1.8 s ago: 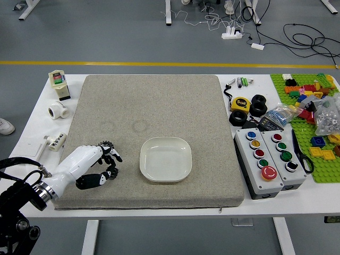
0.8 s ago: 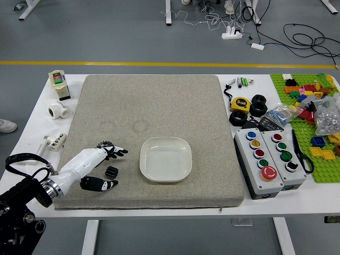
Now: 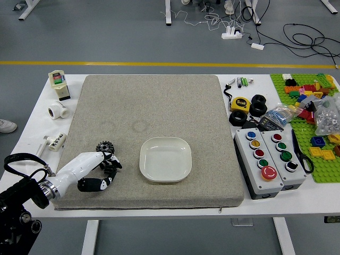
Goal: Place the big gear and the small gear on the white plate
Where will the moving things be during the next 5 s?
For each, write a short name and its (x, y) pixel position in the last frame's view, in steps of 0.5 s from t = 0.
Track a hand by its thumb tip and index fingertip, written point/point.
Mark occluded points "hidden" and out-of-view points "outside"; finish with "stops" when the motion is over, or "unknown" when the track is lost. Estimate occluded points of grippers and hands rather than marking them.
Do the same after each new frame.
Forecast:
small black gear: (110, 170) (110, 169) (128, 158) (152, 155) (161, 163) stops
big black gear: (105, 150) (105, 150) hidden hidden hidden (105, 150) (105, 150) (105, 150) (105, 150) (106, 149) (106, 142)
white and black robot hand: (114, 173)/(121, 167) (115, 174)/(120, 171) (132, 164)/(138, 161) (156, 160)/(164, 156) (159, 164)/(172, 139) (136, 154)/(150, 128) (123, 158)/(137, 133) (113, 163)/(127, 138) (105, 161)/(118, 139) (105, 158)/(116, 140) (106, 152)/(116, 136)

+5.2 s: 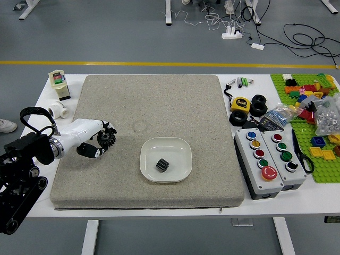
big black gear: (106, 138) (131, 132) (165, 131) (181, 163) (177, 163) stops
white and black robot hand: (107, 148)/(116, 132) (132, 142)/(142, 126) (164, 142)/(176, 125) (172, 161)/(186, 135) (173, 158)/(183, 116) (141, 109)/(129, 67) (118, 89)/(114, 80) (73, 84)/(78, 78) (70, 88)/(76, 84) (69, 89)/(76, 86) (74, 93)/(82, 91)

